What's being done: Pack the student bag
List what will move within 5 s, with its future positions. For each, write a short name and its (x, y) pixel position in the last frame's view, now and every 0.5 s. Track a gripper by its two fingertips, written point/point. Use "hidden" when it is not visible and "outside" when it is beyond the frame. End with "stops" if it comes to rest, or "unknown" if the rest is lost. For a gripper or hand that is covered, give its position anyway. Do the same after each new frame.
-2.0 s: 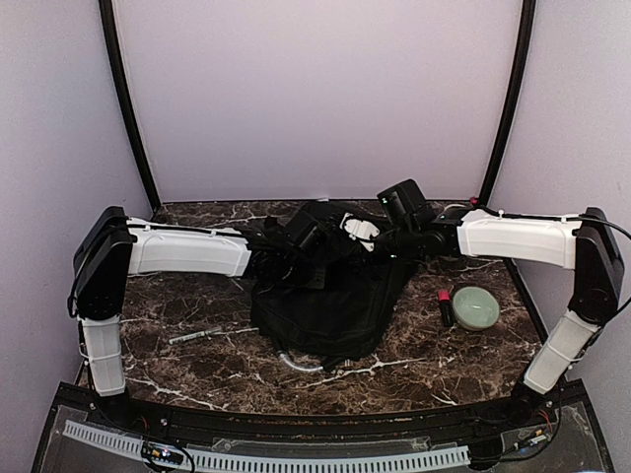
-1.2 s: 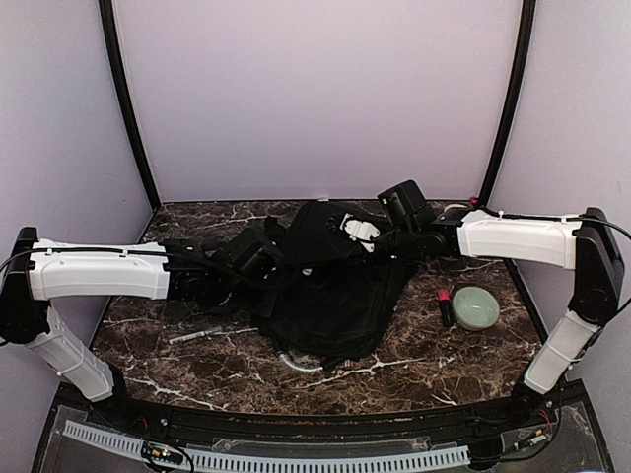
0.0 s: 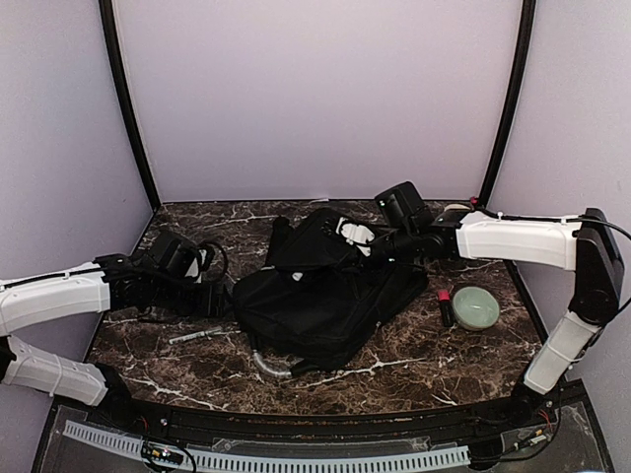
black backpack: (325, 291) (329, 274) stops
white marker pen: (195, 336) (195, 336) (195, 336) (196, 337) (201, 346) (205, 368) (212, 377) (219, 382) (227, 387) (257, 361) (290, 333)
left gripper: (238, 307)/(239, 294) (234, 291)/(232, 281) (201, 306)/(201, 296) (208, 332)/(215, 321) (222, 347)/(231, 337) (218, 375)/(231, 364) (216, 386)/(232, 377) (221, 387)/(232, 383) (225, 389)/(233, 389) (255, 363)/(262, 361) (287, 334)/(293, 331)
right gripper: (346, 262)/(348, 266) (343, 249)/(345, 253) (346, 255)/(348, 259) (344, 259)/(346, 263) (343, 261)/(345, 265) (343, 263)/(345, 267) (343, 264)/(345, 268) (342, 266)/(344, 270) (341, 268)/(343, 272) (342, 266)/(344, 270) (343, 263)/(345, 267)

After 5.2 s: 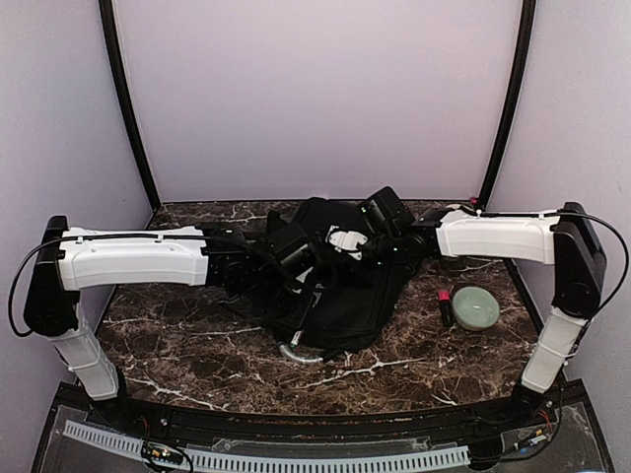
white marker pen: (306, 318) (313, 304) (321, 294) (324, 282) (325, 277) (325, 275) hidden hidden (322, 276) hidden hidden
left gripper: (303, 319)/(309, 316) (310, 306)/(316, 303) (318, 297)/(324, 294) (321, 287)/(326, 284) (313, 305)/(320, 301) (314, 315)/(321, 309) (327, 305)/(332, 297) (318, 303)/(324, 295) (305, 308)/(312, 300) (314, 301)/(320, 293) (329, 289)/(332, 281)

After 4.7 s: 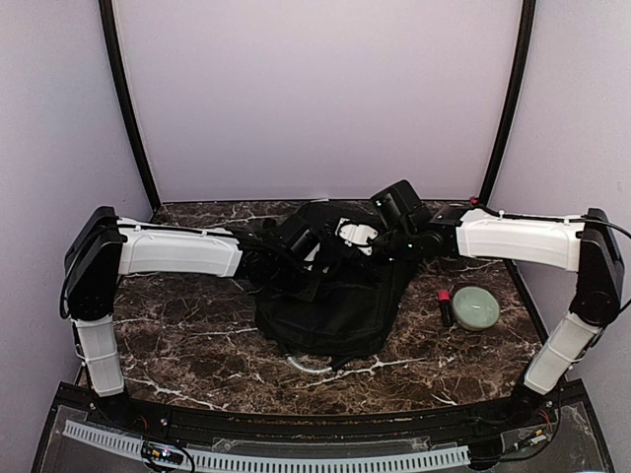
black backpack: (333, 282) (333, 282) (333, 282) (337, 282) (339, 282) (339, 282) (341, 280) (336, 286) (337, 293) stops
white marker pen: hidden hidden (325, 268) (328, 268) hidden hidden hidden (326, 271) (325, 279) stops
left gripper: (322, 295)/(327, 287) (335, 283)/(336, 275) (318, 274)/(319, 263) (333, 279)/(336, 270) (343, 285)/(345, 275) (350, 286)/(351, 276) (357, 277)/(358, 268) (340, 279)/(342, 273) (340, 284)/(342, 280) stops
right gripper: (353, 256)/(355, 260) (353, 256)/(355, 260) (353, 256)/(355, 260) (359, 256)/(361, 260) (360, 255)/(362, 259) (362, 254)/(364, 258) (367, 249)/(375, 257) (413, 284)/(431, 288) (432, 299)/(448, 304) stops

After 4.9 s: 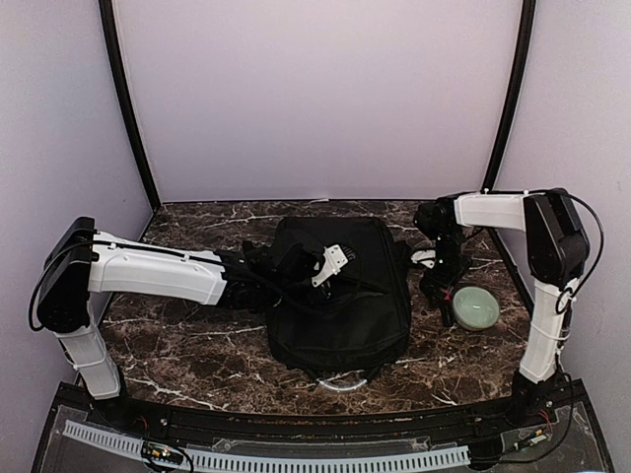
black backpack: (339, 295) (339, 295) (324, 290) (308, 285) (313, 285) (319, 286) (320, 286) (320, 286) (323, 286) stops
black highlighter with pink cap: (446, 307) (447, 310) (435, 315) (423, 320) (416, 323) (414, 323) (414, 323) (413, 325) (409, 307) (376, 294) (361, 292)
left gripper: (341, 287)/(343, 283) (341, 287)/(343, 283) (329, 283)/(331, 279) (316, 278)/(319, 274) (323, 281)/(326, 277) (329, 283)/(332, 279) (329, 284)/(332, 280) (329, 285)/(332, 281) (330, 284)/(333, 280) (323, 286)/(326, 282) (318, 282)/(321, 278)
right gripper: (429, 300)/(444, 304) (432, 302)/(447, 304) (415, 305)/(429, 307) (399, 308)/(411, 310) (395, 306)/(409, 309) (405, 318)/(417, 316) (409, 326)/(419, 320) (409, 328)/(416, 322) (406, 311)/(412, 304) (375, 297)/(381, 291) (361, 296)/(366, 290)

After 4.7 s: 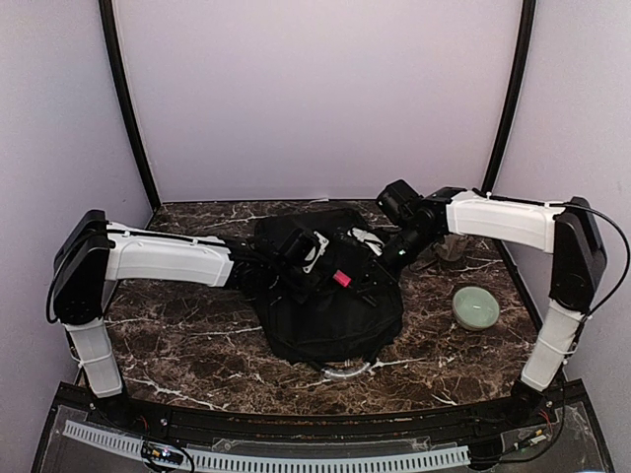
black highlighter with pink cap: (355, 289) (367, 295) (363, 294) (347, 292) (334, 297) (333, 298) hidden hidden hidden hidden hidden
left gripper: (318, 287)/(321, 283) (318, 278)/(321, 274) (315, 268)/(318, 264) (311, 260)/(313, 256) (311, 259)/(313, 255) (311, 259)/(313, 255) (311, 259)/(313, 255) (311, 259)/(313, 255) (314, 259)/(316, 254) (322, 258)/(325, 252) (297, 250)/(300, 237)
right gripper: (355, 293)/(360, 287) (367, 299)/(372, 292) (363, 298)/(368, 291) (351, 291)/(358, 289) (349, 284)/(364, 294) (346, 314)/(358, 318) (333, 309)/(340, 314) (332, 294)/(338, 299) (340, 288)/(348, 294) (358, 295)/(374, 302) (347, 254)/(375, 262)

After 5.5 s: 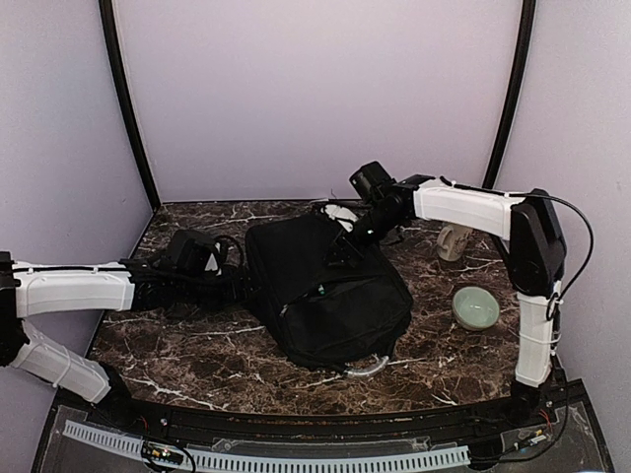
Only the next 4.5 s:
left gripper: (259, 295)/(258, 283) (267, 299)/(266, 290) (270, 299)/(270, 293) (271, 299)/(271, 294) (271, 299)/(271, 294) (271, 299)/(271, 294) (271, 298)/(271, 293) (269, 297)/(269, 293) (265, 297)/(265, 292) (264, 297)/(264, 292)
right gripper: (325, 260)/(349, 264) (329, 270)/(351, 274) (312, 292)/(338, 295) (293, 313)/(322, 314) (288, 313)/(316, 314) (286, 317)/(309, 319) (296, 316)/(320, 316) (297, 301)/(320, 301) (327, 268)/(349, 270) (312, 240)/(343, 250)

